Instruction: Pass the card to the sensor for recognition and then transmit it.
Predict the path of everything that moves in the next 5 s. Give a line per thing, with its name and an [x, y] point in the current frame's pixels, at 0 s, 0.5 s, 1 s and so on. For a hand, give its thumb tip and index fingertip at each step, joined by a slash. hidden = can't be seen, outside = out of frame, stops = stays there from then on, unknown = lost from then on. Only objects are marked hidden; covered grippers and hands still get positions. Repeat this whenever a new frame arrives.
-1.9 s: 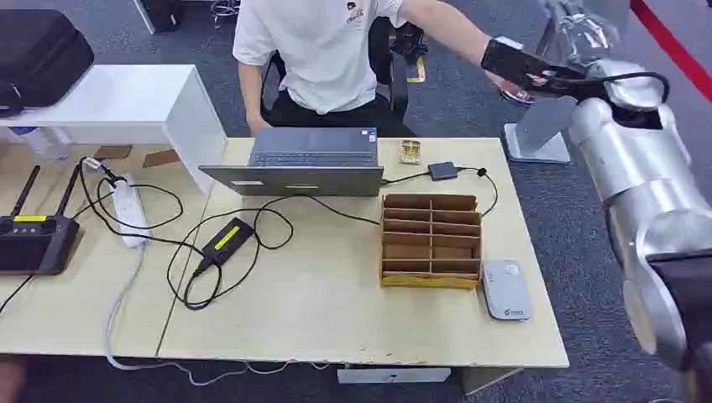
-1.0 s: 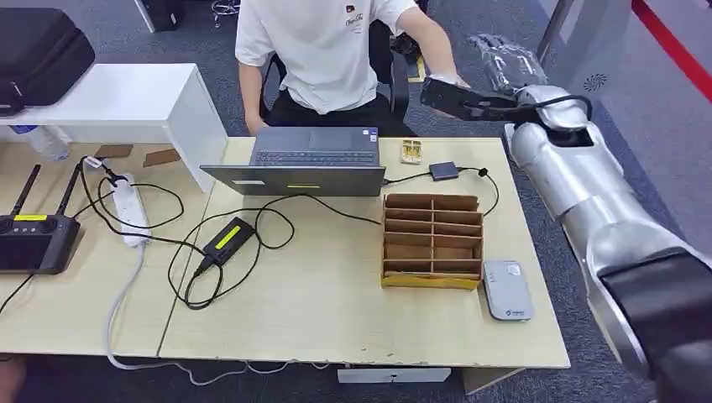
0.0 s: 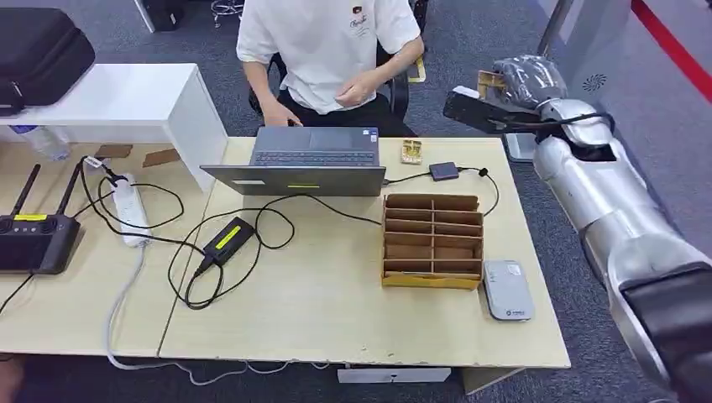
yellow-brown card: [491, 85] [551, 167] [549, 201] [548, 235] [534, 256] [521, 268] [510, 226] [495, 116] [407, 88] [392, 104] [359, 104]
robot hand: [496, 91]/[494, 68] [556, 175]/[556, 153] [555, 209]/[556, 186] [553, 243]/[555, 220] [540, 264]/[541, 241] [527, 277]/[527, 253] [516, 235]/[518, 211] [502, 124]/[507, 98] [413, 97]/[409, 70] [398, 110]/[390, 81] [409, 159]/[402, 104]
human hand on the left: [300, 124]/[287, 132] [332, 104]/[329, 117] [329, 107]/[328, 118] [327, 110]/[326, 120] [331, 105]/[330, 120] [334, 101]/[333, 120] [329, 103]/[327, 120] [316, 110]/[309, 124] [311, 110]/[305, 125] [313, 111]/[306, 125] [320, 105]/[314, 120]
human hand on the right: [339, 91]/[337, 102] [332, 98]/[330, 114] [330, 103]/[330, 114] [328, 107]/[329, 114] [331, 106]/[331, 115] [333, 105]/[332, 117] [353, 97]/[347, 111] [405, 78]/[387, 97] [399, 91]/[413, 107] [385, 98]/[395, 112] [358, 97]/[363, 110]

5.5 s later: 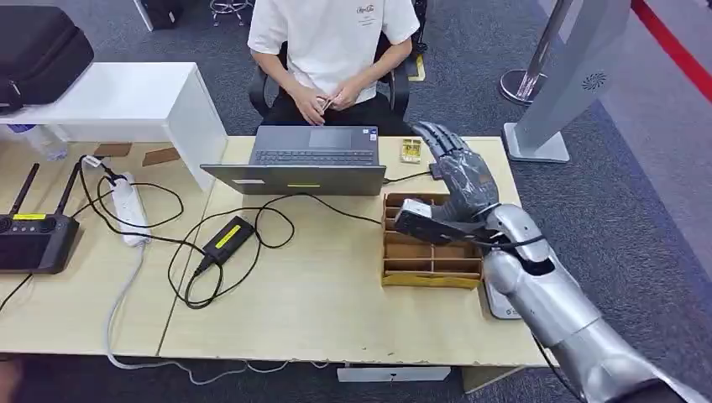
robot hand: [421, 208]/[414, 126] [416, 239]/[415, 163] [412, 270]/[415, 200] [405, 296]/[412, 231] [401, 298]/[406, 236] [403, 298]/[407, 237] [405, 298]/[410, 236] [409, 294]/[416, 233] [414, 284]/[419, 241] [418, 271]/[418, 257] [421, 278]/[419, 261]

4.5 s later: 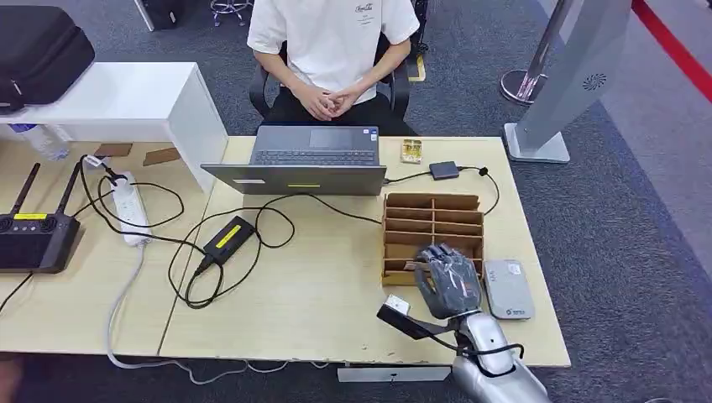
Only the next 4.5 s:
orange patterned card: [417, 267] [418, 276] [418, 279] [420, 275] [422, 259] [428, 224] [449, 135] [458, 92] [380, 100] [333, 105]
wooden desk organizer: [432, 242] [433, 255] [434, 260] stops
robot hand: [418, 271]/[418, 257] [421, 278]/[419, 261] [422, 281]/[419, 263] [423, 276]/[420, 256] [425, 261]/[422, 238] [431, 226]/[427, 202] [453, 140]/[451, 111] [463, 100]/[463, 69] [521, 104]/[530, 44] [555, 107]/[571, 29]
human hand on the left: [335, 104]/[333, 117] [335, 104]/[333, 117] [335, 104]/[333, 117] [335, 103]/[332, 117] [329, 106]/[324, 119] [307, 123]/[297, 132] [297, 124]/[288, 133] [295, 125]/[285, 134] [316, 112]/[312, 125] [328, 105]/[328, 120]
human hand on the right: [332, 97]/[333, 112] [332, 97]/[333, 112] [332, 97]/[333, 112] [331, 97]/[332, 112] [334, 95]/[333, 110] [363, 88]/[355, 103] [424, 79]/[420, 100] [459, 73]/[452, 98] [378, 89]/[377, 107] [329, 98]/[333, 112]

